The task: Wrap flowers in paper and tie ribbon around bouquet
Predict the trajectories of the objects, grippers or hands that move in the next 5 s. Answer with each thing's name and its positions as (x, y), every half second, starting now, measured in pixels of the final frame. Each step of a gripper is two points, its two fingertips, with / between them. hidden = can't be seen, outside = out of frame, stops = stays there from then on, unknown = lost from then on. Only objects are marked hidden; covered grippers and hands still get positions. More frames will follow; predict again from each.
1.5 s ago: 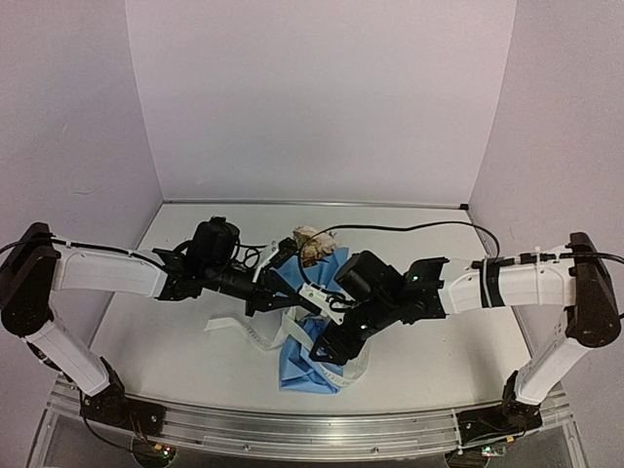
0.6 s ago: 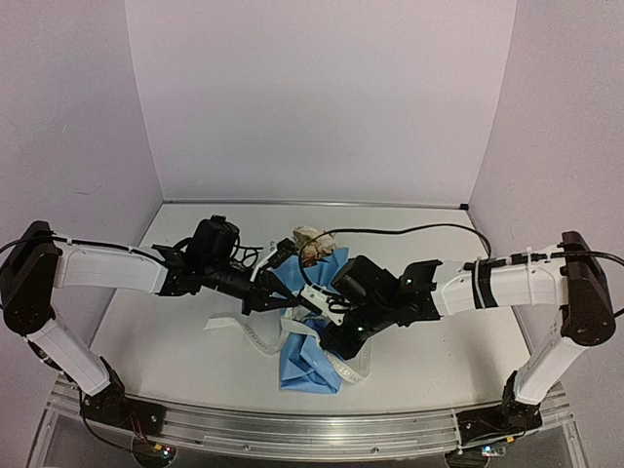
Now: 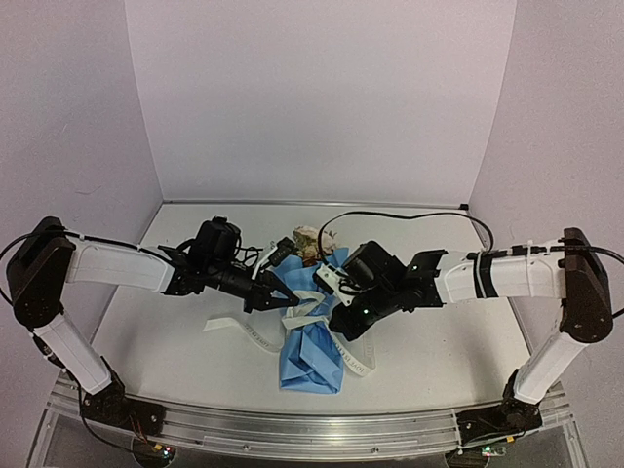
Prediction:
robot's left gripper: (298, 301)/(298, 301) (303, 292)/(303, 292) (304, 293)/(304, 294) (306, 294)/(306, 294) (305, 294)/(305, 294) (291, 290)/(291, 291) (291, 292)/(291, 293) (299, 304)/(300, 305) (303, 338)/(304, 344) (297, 328)/(303, 349) (284, 278)/(294, 292)
robot's right gripper: (332, 327)/(332, 327) (320, 325)/(329, 320) (325, 341)/(339, 331) (326, 353)/(339, 338) (326, 345)/(329, 341) (335, 331)/(335, 331) (322, 319)/(322, 319) (317, 319)/(317, 319) (317, 309)/(317, 309) (314, 305)/(314, 305) (312, 307)/(312, 307)

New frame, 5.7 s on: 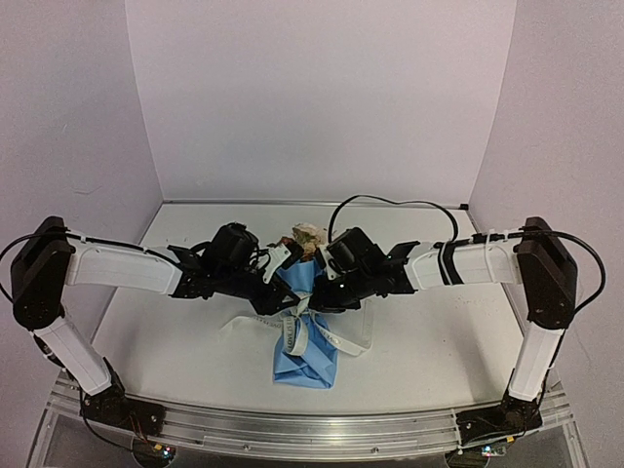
cream printed ribbon: (302, 326) (301, 324) (298, 323) (294, 321) (289, 320) (288, 318) stops
robot's left gripper: (289, 290)/(298, 301) (297, 296)/(298, 299) (302, 291)/(303, 291) (304, 293)/(305, 294) (298, 286)/(304, 296) (292, 267)/(302, 281) (263, 263)/(272, 268) (270, 285)/(277, 289) (273, 284)/(282, 289) (277, 282)/(285, 286) (272, 275)/(282, 280)
robot's right gripper: (310, 305)/(310, 305) (309, 304)/(309, 304) (302, 296)/(303, 296) (292, 294)/(292, 294) (289, 291)/(290, 291) (288, 291)/(289, 291) (287, 291)/(288, 291) (286, 290)/(287, 290) (282, 286)/(283, 285) stops

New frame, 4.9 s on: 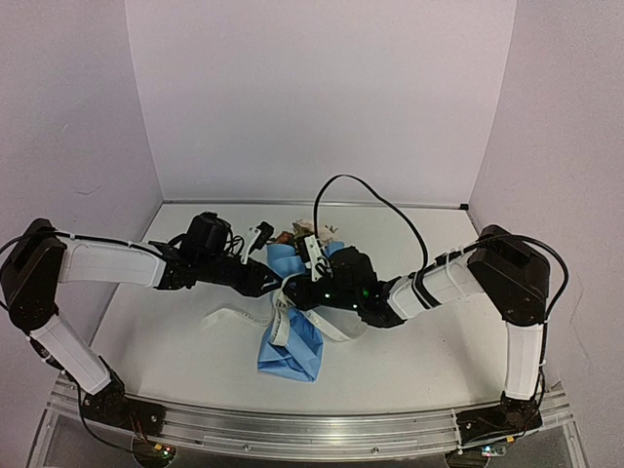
robot's left gripper: (273, 278)/(283, 283) (270, 270)/(279, 274) (269, 274)/(278, 274) (266, 283)/(274, 275) (271, 286)/(277, 278) (271, 290)/(276, 281) (272, 291)/(277, 283) (277, 284)/(277, 284) stops
robot's right gripper: (280, 285)/(282, 285) (279, 284)/(281, 284) (279, 284)/(280, 283) (279, 284)/(280, 283) (278, 284)/(279, 284) (278, 283)/(279, 283) (278, 283)/(279, 282) (280, 284)/(282, 284) (292, 293)/(300, 291) (296, 320)/(315, 310) (285, 316)/(309, 299)

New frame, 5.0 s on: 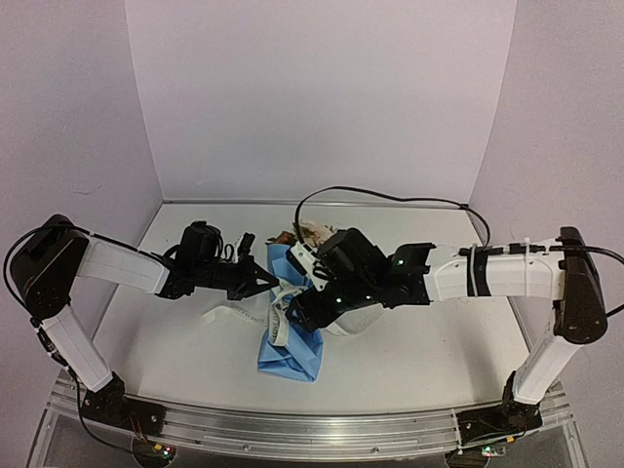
robot's left gripper: (277, 282)/(277, 282) (274, 284)/(274, 284) (275, 284)/(275, 284) (278, 285)/(278, 284) (277, 284)/(278, 284) (278, 284)/(278, 284) (278, 283)/(278, 283) (278, 283)/(278, 283) (278, 281)/(278, 281) (275, 278)/(275, 278) (257, 291)/(257, 291)
robot's right gripper: (288, 317)/(312, 300) (284, 325)/(307, 304) (276, 325)/(297, 302) (278, 327)/(295, 308) (287, 326)/(301, 312) (291, 334)/(305, 320) (296, 335)/(305, 325) (302, 333)/(303, 332) (311, 309)/(311, 309) (328, 292)/(328, 292) (355, 312)/(355, 312)

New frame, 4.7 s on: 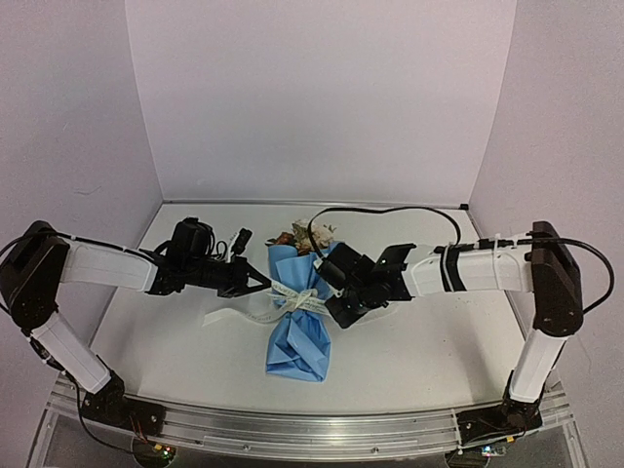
bouquet in blue paper: (302, 300) (302, 300) (304, 301) (306, 301) (308, 301) (305, 303) (303, 304) (316, 305) stops
cream printed ribbon: (294, 303) (293, 303) (294, 306) (295, 308) (295, 311) (294, 312) (293, 313) (304, 317) (306, 319) stops
robot's left gripper: (269, 284)/(269, 284) (252, 289)/(252, 289) (233, 294)/(233, 294) (223, 302)/(223, 302) (210, 297)/(210, 297) (200, 299)/(200, 298) (196, 298)/(196, 298) (217, 289)/(217, 289) (227, 283)/(231, 281) (214, 280)/(232, 272) (228, 316)/(247, 315)
robot's right gripper: (343, 306)/(343, 306) (358, 310)/(359, 310) (367, 316)/(367, 316) (373, 320)/(373, 319) (379, 328)/(379, 328) (377, 328)/(377, 328) (378, 327)/(378, 327) (387, 338)/(393, 337) (368, 320)/(390, 313) (320, 307)/(343, 298) (320, 307)/(339, 299)

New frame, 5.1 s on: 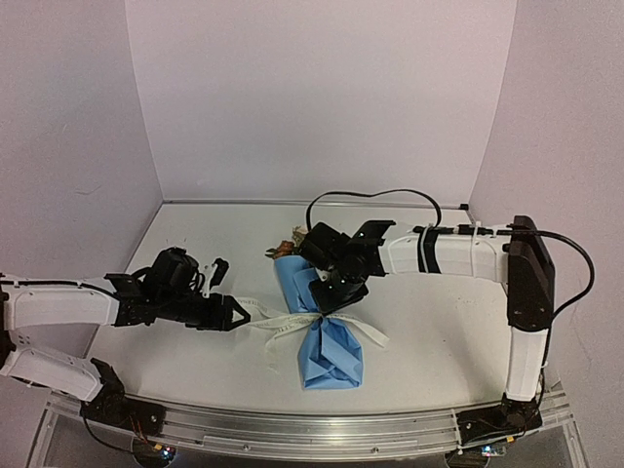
cream printed ribbon: (305, 323) (306, 323) (307, 324) (307, 324) (307, 324) (307, 324) (306, 323) (303, 321) (299, 321) (294, 321) (291, 321)
robot's left gripper: (231, 319)/(249, 318) (249, 339)/(266, 344) (265, 334)/(280, 340) (273, 339)/(276, 340) (274, 340)/(275, 341) (275, 340)/(275, 340) (274, 339)/(274, 339) (265, 338)/(265, 338) (259, 340)/(259, 340) (259, 297)/(280, 301) (282, 289)/(300, 291)
robot's right gripper: (321, 306)/(337, 299) (326, 302)/(326, 302) (326, 301)/(326, 301) (325, 301)/(331, 300) (323, 303)/(332, 302) (322, 300)/(329, 300) (330, 302)/(331, 302) (344, 299)/(344, 299) (358, 301)/(358, 301) (347, 307)/(347, 307) (338, 311)/(338, 311)

